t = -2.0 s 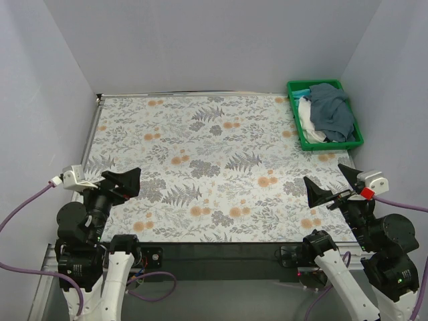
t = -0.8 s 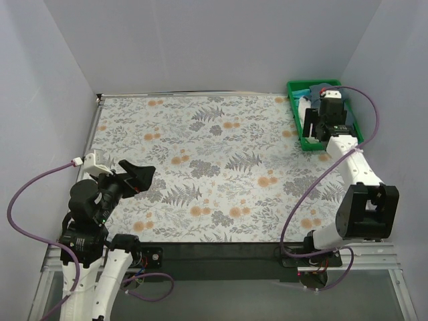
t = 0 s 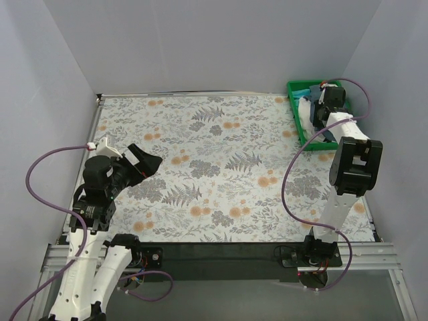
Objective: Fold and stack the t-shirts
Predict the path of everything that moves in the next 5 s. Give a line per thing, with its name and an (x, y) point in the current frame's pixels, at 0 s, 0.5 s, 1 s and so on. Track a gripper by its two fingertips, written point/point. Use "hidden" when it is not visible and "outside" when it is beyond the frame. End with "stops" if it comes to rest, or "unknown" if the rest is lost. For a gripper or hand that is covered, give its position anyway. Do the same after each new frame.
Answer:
slate blue t-shirt: (332, 112) (330, 112) (224, 130) (194, 150) (214, 173) (214, 173) (214, 173) (223, 171) (209, 160) stops
robot's left gripper: (142, 167)/(161, 157) (143, 166)/(162, 156) (147, 164)/(166, 156) (148, 164)/(167, 156) (157, 169)/(176, 158) (163, 179)/(179, 168) (170, 177)/(180, 170) (164, 161)/(166, 160) (155, 154)/(157, 153) (156, 146)/(168, 144) (127, 166)/(141, 153)
robot's right gripper: (317, 123)/(321, 124) (311, 106)/(313, 106) (215, 76)/(216, 75) (230, 119)/(231, 118) (262, 142)/(279, 141) (221, 193)/(234, 184) (228, 197)/(235, 193) (256, 183)/(257, 183) (267, 156)/(268, 156) (273, 162)/(274, 161) (275, 166)/(276, 166)

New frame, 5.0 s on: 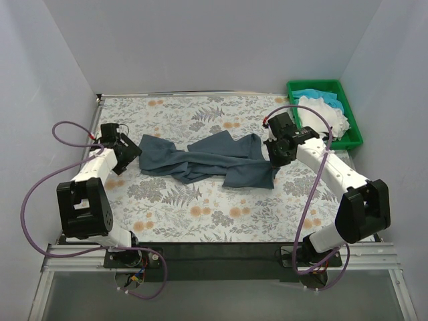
robot's left gripper: (126, 168)/(139, 155) (134, 164)/(143, 152) (139, 167)/(148, 157) (143, 163)/(145, 161) (130, 152)/(132, 150) (127, 154)/(128, 152) (128, 155)/(130, 153) (129, 156)/(131, 154) (132, 155)/(133, 153) stops
robot's right gripper: (275, 166)/(276, 166) (272, 168)/(273, 167) (272, 168)/(273, 168) (272, 168)/(273, 167) (277, 167)/(278, 167) (272, 144)/(280, 144) (273, 166)/(286, 168) (268, 166)/(277, 168) (263, 163)/(268, 165) (265, 174)/(271, 176) (265, 178)/(272, 180)

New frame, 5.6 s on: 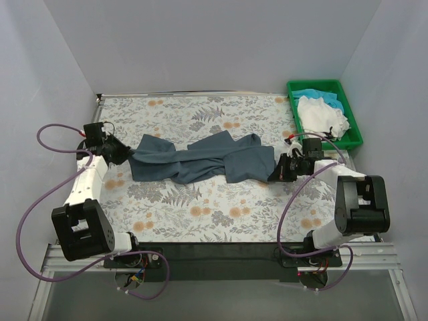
slate blue t-shirt: (204, 159) (199, 119) (206, 131) (213, 143) (219, 154) (219, 156) (219, 155) (219, 157) stops
robot's left gripper: (132, 153)/(134, 151) (105, 80)/(106, 77) (93, 56)/(96, 53) (54, 55)/(57, 52) (126, 85)/(129, 83) (144, 112)/(146, 111) (144, 111)/(146, 109) (144, 114)/(146, 112) (146, 122)/(148, 120) (147, 127)/(149, 126) (137, 134)/(149, 123)
robot's right gripper: (268, 178)/(269, 178) (300, 82)/(301, 82) (343, 60)/(345, 59) (395, 42)/(398, 41) (316, 55)/(318, 55) (288, 94)/(289, 94) (283, 99)/(284, 100) (283, 112)/(284, 113) (285, 121)/(286, 121) (284, 129)/(285, 130) (276, 136)/(288, 140)

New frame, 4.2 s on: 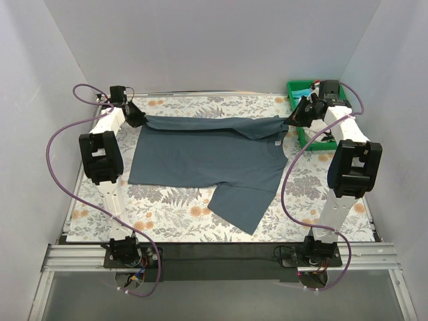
slate blue t-shirt: (218, 160) (218, 160) (218, 160) (217, 160) (216, 178) (216, 183) stops
robot's left gripper: (146, 122)/(148, 121) (147, 128)/(150, 125) (136, 144)/(150, 134) (148, 171)/(160, 164) (144, 188)/(156, 179) (137, 170)/(149, 157) (136, 161)/(145, 153) (138, 154)/(144, 149) (138, 153)/(139, 152) (134, 158)/(136, 156) (134, 157)/(136, 155)
robot's right gripper: (285, 122)/(286, 123) (282, 132)/(288, 136) (260, 146)/(273, 147) (250, 186)/(262, 185) (259, 203)/(272, 202) (258, 184)/(272, 182) (255, 175)/(266, 174) (259, 171)/(270, 171) (262, 168)/(273, 168) (268, 166)/(275, 166) (250, 162)/(258, 158)

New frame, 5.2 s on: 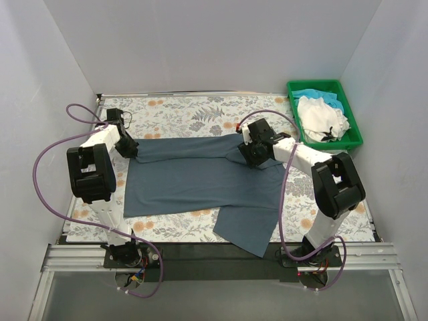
robot's left gripper: (134, 157)/(136, 156) (134, 159)/(136, 157) (132, 158)/(134, 157) (132, 158)/(134, 156) (132, 158)/(134, 156) (132, 158)/(134, 156) (131, 157)/(133, 155) (129, 154)/(131, 152) (126, 155)/(128, 154) (119, 158)/(131, 149) (124, 159)/(135, 152)
robot's right gripper: (249, 165)/(257, 160) (255, 165)/(256, 164) (257, 147)/(262, 145) (242, 163)/(249, 158) (242, 168)/(249, 162) (246, 164)/(247, 163) (238, 172)/(242, 168) (263, 163)/(271, 161) (277, 182)/(284, 183) (274, 157)/(282, 159) (267, 155)/(274, 158)

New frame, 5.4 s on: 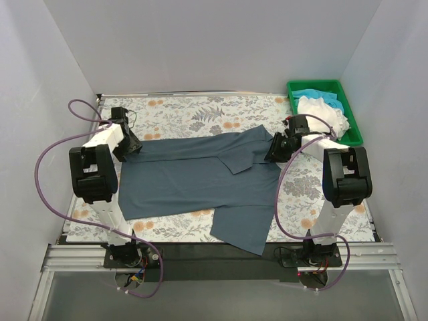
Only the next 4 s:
robot's left gripper: (125, 160)/(137, 153) (123, 158)/(134, 150) (123, 158)/(134, 150) (122, 155)/(133, 147) (122, 159)/(134, 147) (130, 155)/(134, 150) (121, 159)/(125, 156) (119, 157)/(131, 147) (127, 150)/(136, 142)
robot's right gripper: (265, 158)/(271, 160) (269, 158)/(270, 159) (275, 169)/(276, 169) (273, 168)/(274, 168) (272, 174)/(274, 175) (272, 174)/(273, 175) (272, 174)/(273, 175) (270, 166)/(277, 168) (263, 130)/(271, 133)

